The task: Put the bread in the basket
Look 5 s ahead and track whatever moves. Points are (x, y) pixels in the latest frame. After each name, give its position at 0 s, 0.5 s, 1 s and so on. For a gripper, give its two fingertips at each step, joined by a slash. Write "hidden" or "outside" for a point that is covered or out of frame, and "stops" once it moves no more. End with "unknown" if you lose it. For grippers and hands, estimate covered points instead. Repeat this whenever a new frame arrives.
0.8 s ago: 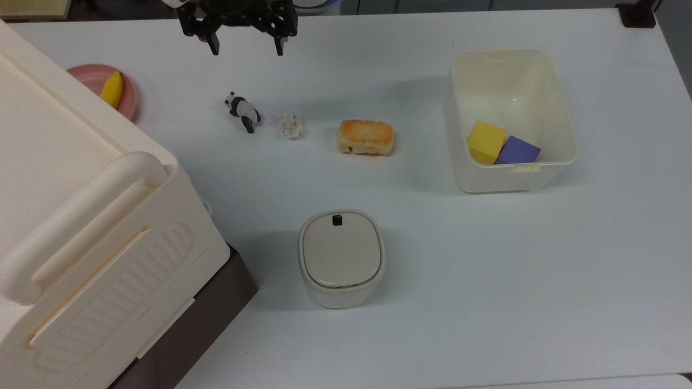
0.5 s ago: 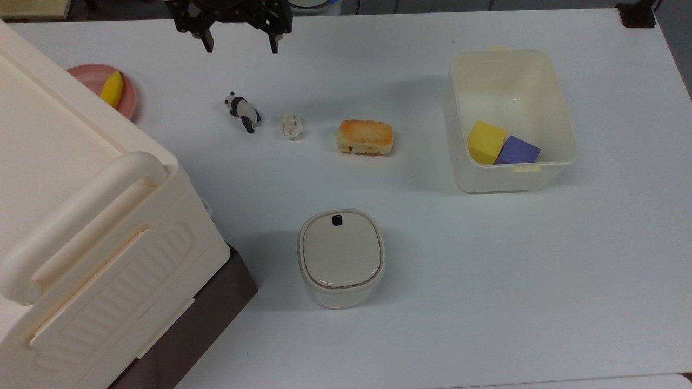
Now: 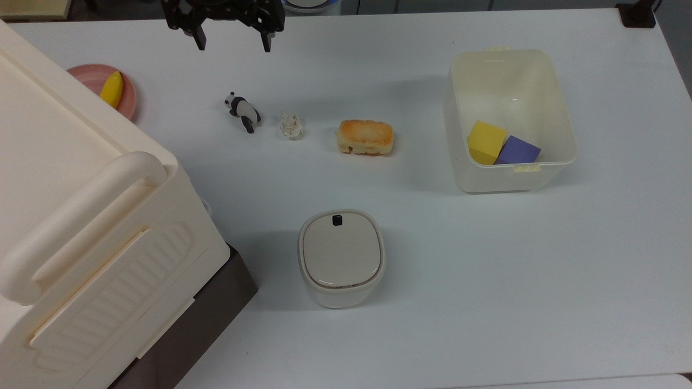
gripper: (206, 45)/(265, 47) (210, 50)/(268, 51) (226, 53)/(285, 52) (270, 89)/(322, 73) (309, 96)/(343, 65) (342, 115)/(365, 81) (345, 139)/(362, 104) (344, 146)/(359, 111) (348, 155)/(360, 124) (352, 147)/(354, 142) (354, 142)/(356, 139)

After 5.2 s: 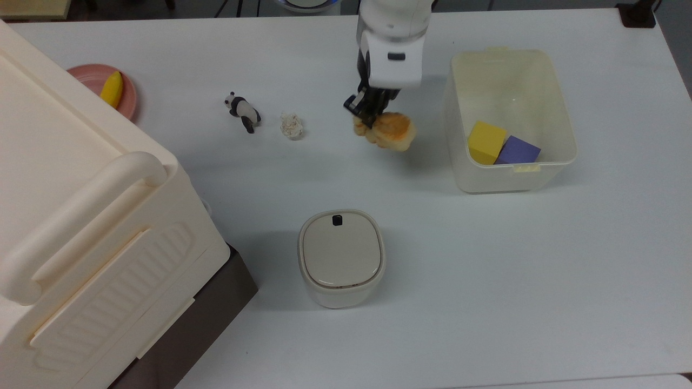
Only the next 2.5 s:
golden bread roll: (385, 130) (446, 102) (499, 77) (487, 104) (496, 101) (497, 101)
gripper: (368, 126)/(372, 122) (432, 93)/(439, 89) (483, 71)/(491, 67) (478, 75)/(508, 57) (457, 75)/(500, 57) (312, 52)/(372, 52)

